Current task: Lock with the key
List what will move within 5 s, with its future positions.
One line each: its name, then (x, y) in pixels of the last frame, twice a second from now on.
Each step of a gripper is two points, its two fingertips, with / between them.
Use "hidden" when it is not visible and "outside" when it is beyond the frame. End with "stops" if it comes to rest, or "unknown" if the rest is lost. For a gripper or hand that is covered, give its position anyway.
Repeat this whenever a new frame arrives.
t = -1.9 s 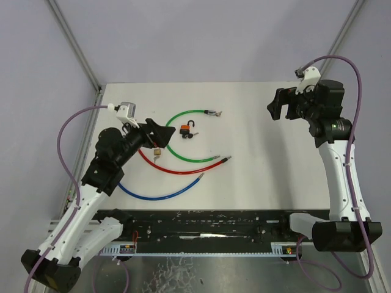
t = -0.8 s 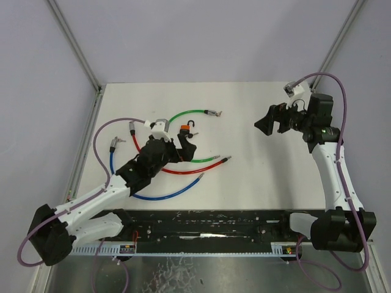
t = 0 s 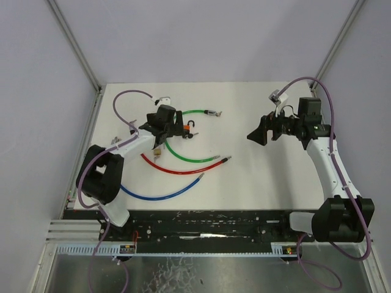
green cable lock: (189, 134) (189, 134) (189, 134) (189, 134) (189, 134) (189, 132) (188, 125) (195, 127) (195, 130) (196, 131) (200, 125)
silver keys: (219, 114) (219, 114) (219, 114) (219, 114) (219, 114) (216, 113) (210, 108) (219, 120) hidden hidden hidden
robot's left gripper: (160, 130)/(179, 129) (156, 130)/(174, 129) (161, 123)/(170, 122) (164, 124)/(167, 124) (162, 125)/(166, 125) (163, 125)/(164, 125) (162, 114)/(164, 114) (174, 108)/(175, 108) (176, 112)/(177, 112) (177, 114)/(179, 114) (173, 115)/(179, 114)
robot's right gripper: (247, 136)/(258, 127) (245, 139)/(256, 129) (245, 139)/(256, 129) (245, 139)/(256, 129) (245, 139)/(256, 129) (245, 139)/(256, 129) (242, 140)/(251, 131) (232, 141)/(238, 135) (194, 147)/(201, 135) (179, 149)/(183, 141) (183, 145)/(184, 144)

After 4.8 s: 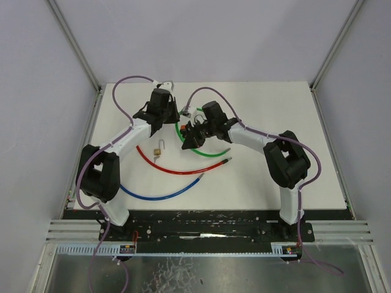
green cable lock: (196, 129) (208, 115) (210, 114) (213, 112) (215, 111) (215, 105) (221, 106) (224, 117) (226, 122) (228, 124) (232, 108)
silver keys: hidden hidden hidden hidden (211, 120) (202, 125) (190, 123) (182, 130) hidden hidden hidden
robot's left gripper: (177, 116)/(179, 116) (165, 110)/(179, 108) (174, 113)/(188, 123) (192, 90)/(202, 102) (204, 90)/(206, 93) (195, 93)/(196, 94) (192, 91)/(193, 92) (197, 99)/(198, 100) (201, 102)/(202, 103) (197, 96)/(205, 104) (191, 93)/(202, 93)
robot's right gripper: (183, 147)/(183, 147) (200, 127)/(200, 126) (215, 120)/(215, 119) (217, 128)/(216, 127) (217, 128)/(217, 127) (230, 115)/(229, 111) (235, 109)/(243, 93) (232, 101)/(242, 78) (224, 101)/(225, 99) (229, 103)/(230, 102) (241, 86)/(242, 85)

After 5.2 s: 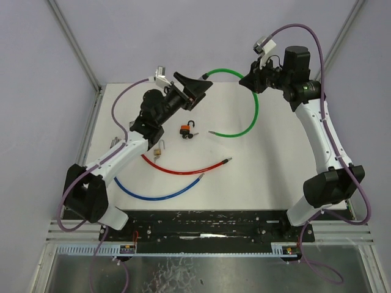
green cable lock: (232, 101) (226, 107) (215, 104) (199, 95) (215, 96) (224, 110) (228, 115) (237, 121) (236, 119) (245, 122) (253, 126)
silver keys: hidden (186, 102) (181, 78) (176, 49) (214, 51) (231, 72) (239, 77) (246, 82) (247, 81) (251, 79) (254, 78)
robot's left gripper: (205, 92)/(211, 81) (212, 84)/(215, 65) (212, 78)/(213, 77) (211, 77)/(211, 77) (220, 100)/(220, 101) (227, 120)/(226, 122) (232, 125)/(232, 126) (238, 127)/(238, 128) (237, 117)/(234, 128) (220, 103)/(237, 122) (230, 97)/(243, 105)
robot's right gripper: (240, 81)/(241, 80) (228, 88)/(229, 87) (225, 99)/(226, 97) (233, 111)/(238, 94) (245, 104)/(250, 85) (244, 99)/(241, 86) (235, 106)/(231, 94) (232, 97)/(231, 92) (233, 95)/(232, 92) (235, 87)/(237, 85) (240, 89)/(243, 89)

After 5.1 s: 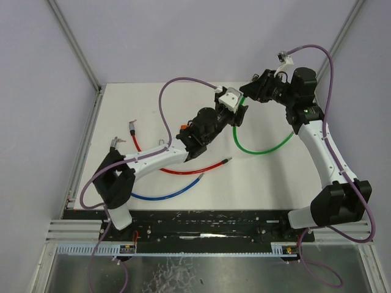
green cable lock: (254, 128) (250, 125) (221, 121) (222, 135) (223, 150) (226, 161) (227, 162) (230, 161) (227, 160) (224, 159) (223, 156)
silver keys: (255, 78) (255, 78) (214, 68) (217, 75) (221, 82) (231, 91) (233, 93) (233, 92) (231, 88) (229, 84) (228, 82)
robot's left gripper: (234, 98)/(246, 105) (240, 107)/(241, 108) (208, 97)/(209, 98) (210, 101)/(210, 102) (214, 103)/(214, 105) (223, 113)/(222, 114) (225, 115)/(224, 117) (226, 114)/(225, 115) (226, 113)/(226, 114) (220, 105)/(221, 118) (220, 106)/(223, 109)
robot's right gripper: (240, 88)/(244, 88) (240, 89)/(244, 89) (236, 104)/(247, 89) (241, 120)/(247, 101) (245, 131)/(246, 103) (232, 118)/(231, 90) (222, 114)/(220, 95) (218, 109)/(217, 98) (217, 101)/(217, 96) (216, 97)/(217, 93) (215, 96)/(216, 91)

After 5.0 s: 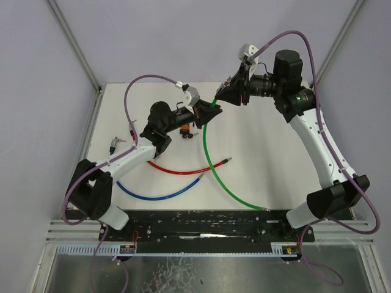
green cable lock: (223, 156) (218, 160) (214, 164) (212, 162) (211, 163) (211, 164) (211, 164) (211, 162) (211, 151) (209, 147) (208, 136)
silver keys: (228, 82) (230, 91) (229, 95) (235, 99) (238, 103) (239, 104) (239, 104) (237, 102) (231, 97) (229, 96) (223, 83)
robot's left gripper: (221, 107)/(222, 108) (218, 108)/(219, 109) (215, 115)/(216, 116) (214, 117)/(214, 118) (215, 121)/(216, 122) (216, 122)/(216, 123) (216, 122)/(216, 123) (214, 119)/(214, 120) (206, 114)/(208, 115) (204, 111)/(205, 112) (199, 105)/(200, 106)
robot's right gripper: (215, 96)/(216, 91) (220, 109)/(226, 89) (245, 123)/(247, 95) (247, 120)/(245, 96) (241, 113)/(239, 100) (241, 109)/(240, 99) (240, 105)/(240, 103) (239, 103)/(239, 101) (232, 97)/(232, 96) (231, 104)/(234, 93) (243, 121)/(250, 101)

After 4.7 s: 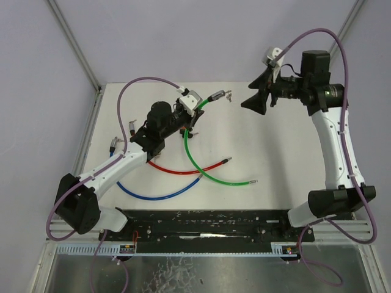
green cable lock: (209, 145) (207, 128) (204, 103) (204, 90) (207, 86) (207, 87) (205, 94) (202, 101) (197, 97) (192, 86) (194, 87)
silver keys: (229, 95) (218, 71) (210, 42) (205, 25) (204, 21) (202, 23) (192, 29) (181, 34) (169, 30) (158, 19) (157, 18)
robot's left gripper: (202, 109)/(203, 110) (195, 90)/(196, 91) (189, 66)/(191, 67) (185, 54)/(186, 54) (186, 53)/(188, 54) (188, 55)/(189, 56) (195, 77)/(196, 78) (177, 73)/(179, 73) (163, 64)/(165, 63) (159, 57)/(161, 56) (161, 57)/(162, 56)
robot's right gripper: (241, 105)/(248, 87) (240, 129)/(246, 115) (239, 127)/(243, 121) (238, 127)/(244, 125) (234, 128)/(241, 128) (238, 116)/(241, 116) (239, 100)/(244, 98) (242, 109)/(249, 107) (252, 111)/(258, 111) (246, 111)/(249, 112) (234, 109)/(235, 109)

